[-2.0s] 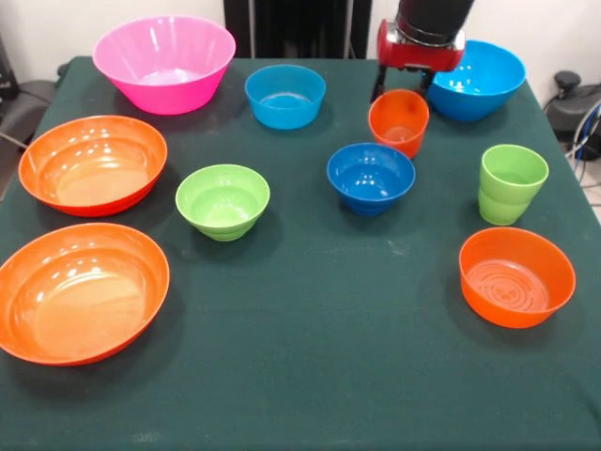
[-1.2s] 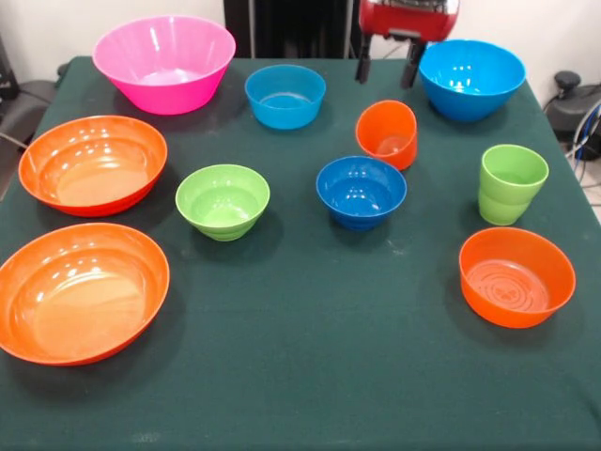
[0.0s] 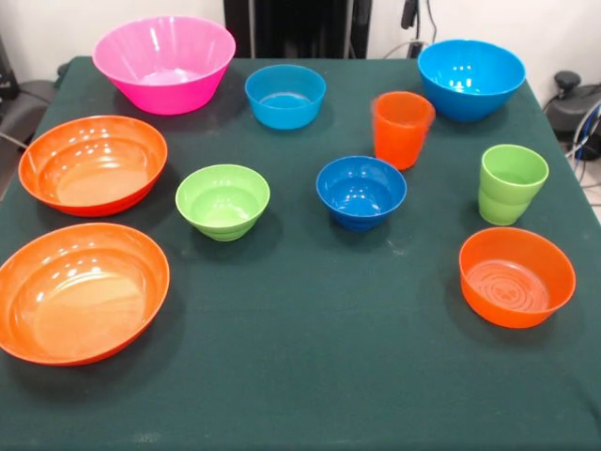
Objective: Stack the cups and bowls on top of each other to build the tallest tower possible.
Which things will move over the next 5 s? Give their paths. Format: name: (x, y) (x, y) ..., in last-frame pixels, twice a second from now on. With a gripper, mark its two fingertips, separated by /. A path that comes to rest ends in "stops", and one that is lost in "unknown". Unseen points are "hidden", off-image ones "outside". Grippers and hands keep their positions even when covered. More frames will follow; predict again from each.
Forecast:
robot gripper: (359, 23)/(406, 27) (360, 23)/(407, 26) (366, 23)/(413, 26) (379, 23)/(425, 25) (380, 23)/(425, 26) (380, 23)/(425, 26) (380, 23)/(425, 26) (384, 18)/(429, 20) (394, 3)/(439, 6) (428, 16)/(474, 18) (436, 54)/(479, 56)

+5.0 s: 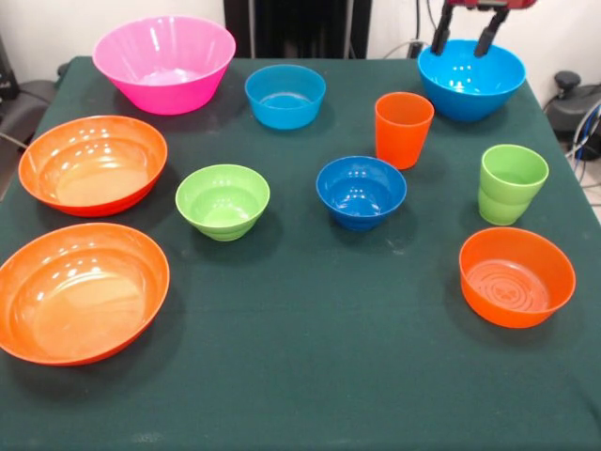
robot gripper: (436, 54)/(479, 56) (425, 80)/(469, 83) (408, 90)/(453, 92) (395, 87)/(439, 91) (390, 77)/(433, 80) (392, 71)/(435, 74) (391, 68)/(434, 71) (369, 61)/(413, 64) (328, 48)/(373, 52) (285, 39)/(331, 45) (253, 41)/(298, 47)

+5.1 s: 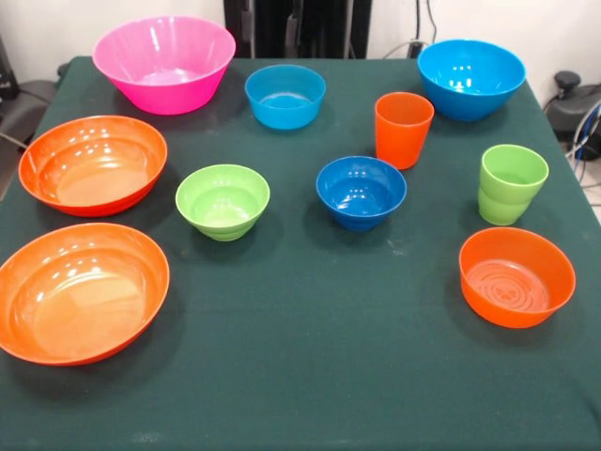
robot gripper: (246, 41)/(291, 47) (242, 50)/(289, 56) (206, 54)/(252, 57) (185, 55)/(231, 58) (189, 63)/(234, 65) (209, 75)/(253, 75) (220, 80)/(264, 80) (226, 82)/(269, 82) (221, 80)/(264, 79) (192, 60)/(237, 61) (174, 49)/(219, 50)

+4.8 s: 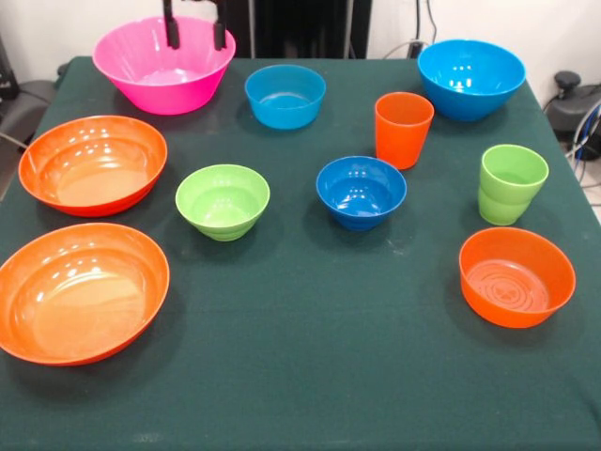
robot gripper: (174, 48)/(220, 49) (176, 52)/(221, 52) (198, 72)/(239, 69) (217, 99)/(257, 93) (229, 116)/(269, 107) (215, 110)/(256, 105) (169, 86)/(213, 84) (154, 70)/(200, 70) (156, 67)/(201, 67) (158, 75)/(201, 74) (179, 100)/(221, 95)

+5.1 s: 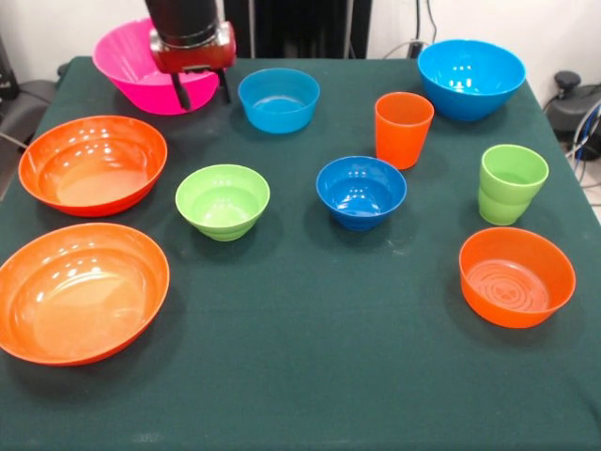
robot gripper: (186, 108)/(228, 102) (211, 116)/(252, 107) (191, 106)/(232, 101) (175, 113)/(219, 109) (161, 145)/(210, 141) (168, 152)/(217, 148) (194, 67)/(239, 63) outside outside outside outside

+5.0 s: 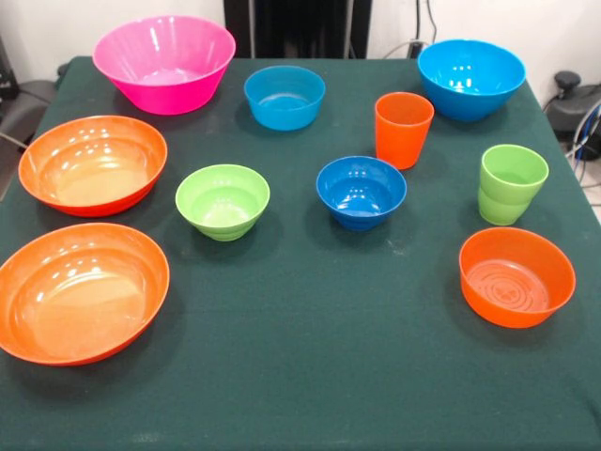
robot gripper: outside outside outside outside (144, 1)/(181, 1) (143, 35)/(181, 35) (152, 49)/(189, 48) (151, 40)/(188, 39) (161, 28)/(198, 26) (190, 24)/(227, 23) (216, 26)/(253, 23)

